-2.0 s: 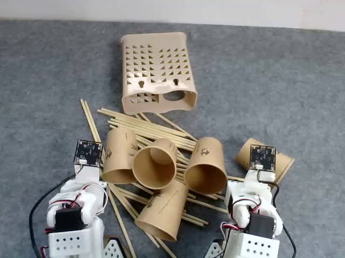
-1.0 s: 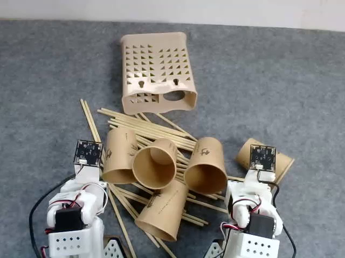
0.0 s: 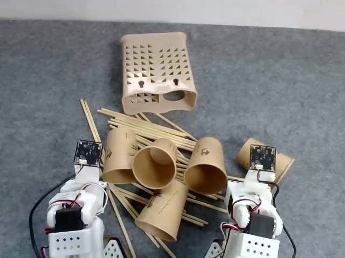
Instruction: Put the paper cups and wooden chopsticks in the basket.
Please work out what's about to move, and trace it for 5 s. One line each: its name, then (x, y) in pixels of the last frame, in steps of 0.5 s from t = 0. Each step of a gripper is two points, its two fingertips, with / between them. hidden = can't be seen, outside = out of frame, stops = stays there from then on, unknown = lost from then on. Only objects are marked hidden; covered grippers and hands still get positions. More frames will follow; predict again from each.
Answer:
beige plastic basket: (158, 73) (158, 73) (158, 73) (158, 73) (158, 73) (158, 73) (158, 73) (158, 73) (158, 73) (160, 76) (163, 79)
brown paper cup: (206, 166) (206, 166) (206, 166) (206, 166) (206, 166) (206, 166) (206, 166) (206, 166) (206, 166) (213, 168) (222, 171)
right gripper: (246, 183)/(250, 183) (246, 183)/(250, 183) (246, 179)/(250, 180) (244, 161)/(250, 161) (236, 144)/(242, 143) (216, 129)/(225, 127) (196, 114)/(207, 110) (189, 104)/(202, 100) (187, 95)/(197, 92) (193, 88)/(201, 86) (202, 81)/(208, 80)

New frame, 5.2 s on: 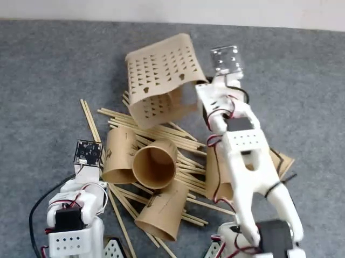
beige plastic basket: (164, 80) (181, 97) (195, 112) (212, 110) (222, 108) (223, 103) (224, 99) stops
right gripper: (205, 78)/(210, 78) (223, 93)/(228, 93) (240, 106)/(245, 106) (256, 107)/(260, 108) (265, 106)/(272, 108) (268, 102)/(280, 105) (270, 98)/(287, 103) (271, 127)/(286, 132) (272, 156)/(286, 162) (273, 169)/(284, 174) (275, 168)/(283, 172)

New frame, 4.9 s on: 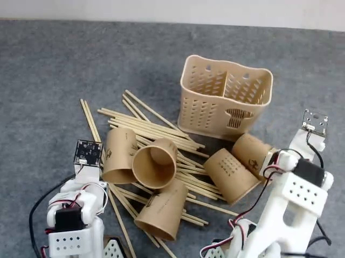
brown paper cup: (259, 157) (276, 159) (305, 138) (334, 98) (298, 77) (280, 73) (259, 84) (265, 80) (263, 76) (257, 77) (251, 78)
right gripper: (272, 170)/(281, 174) (286, 162)/(291, 164) (307, 148)/(312, 150) (334, 120)/(339, 123) (301, 87)/(306, 87) (286, 76)/(291, 75) (273, 87)/(277, 85) (273, 89)/(277, 87) (270, 86)/(274, 83) (264, 79)/(274, 78) (258, 72)/(273, 73)

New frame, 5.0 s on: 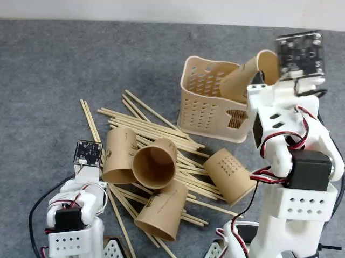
brown paper cup: (251, 78) (251, 78) (256, 82) (256, 80) (257, 80) (257, 80) (258, 80) (258, 78) (256, 79) (255, 79) (252, 84)
right gripper: (258, 72)/(273, 73) (254, 73)/(270, 75) (241, 81)/(265, 82) (241, 76)/(265, 74) (241, 74)/(265, 70) (241, 73)/(265, 68) (239, 70)/(255, 67) (228, 78)/(242, 75) (249, 59)/(262, 57) (246, 67)/(258, 65) (239, 90)/(252, 88)

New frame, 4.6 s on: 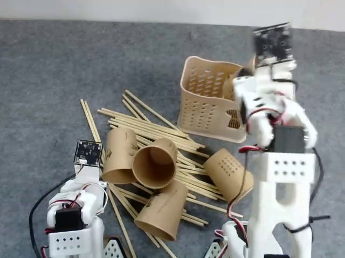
brown paper cup: (254, 80) (251, 85) (247, 90) stops
brown paper cup: (156, 163) (156, 163) (156, 163) (155, 163) (155, 163) (150, 162) (149, 163) (154, 165) (173, 151) (199, 126) (230, 99)
brown paper cup: (231, 176) (231, 176) (231, 176) hidden hidden hidden hidden (226, 183) stops
brown paper cup: (121, 156) (121, 156) (121, 156) (121, 156) (121, 156) (114, 154) (112, 153) (112, 152) (113, 152) stops
right gripper: (243, 70)/(256, 68) (239, 95)/(252, 93) (234, 119)/(248, 117) (199, 138)/(213, 133) (164, 157)/(177, 149) (163, 161)/(176, 153) (162, 163)/(171, 157) (169, 161)/(174, 158) (192, 150)/(197, 148) (225, 134)/(229, 131) (258, 110)/(263, 108)

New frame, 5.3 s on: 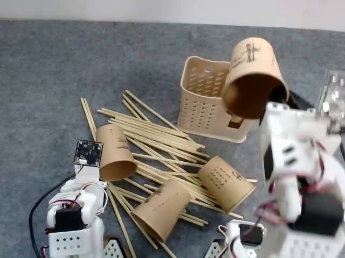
brown paper cup: (254, 79) (247, 88) (261, 81) (258, 78) (252, 83) (250, 85) stops
right gripper: (279, 87)/(285, 88) (267, 95)/(272, 97) (267, 91)/(279, 94) (253, 68)/(268, 70) (244, 73)/(263, 76) (219, 105)/(241, 102) (222, 150)/(241, 148) (238, 184)/(253, 187) (230, 189)/(244, 195) (224, 188)/(237, 192) (224, 187)/(237, 189)

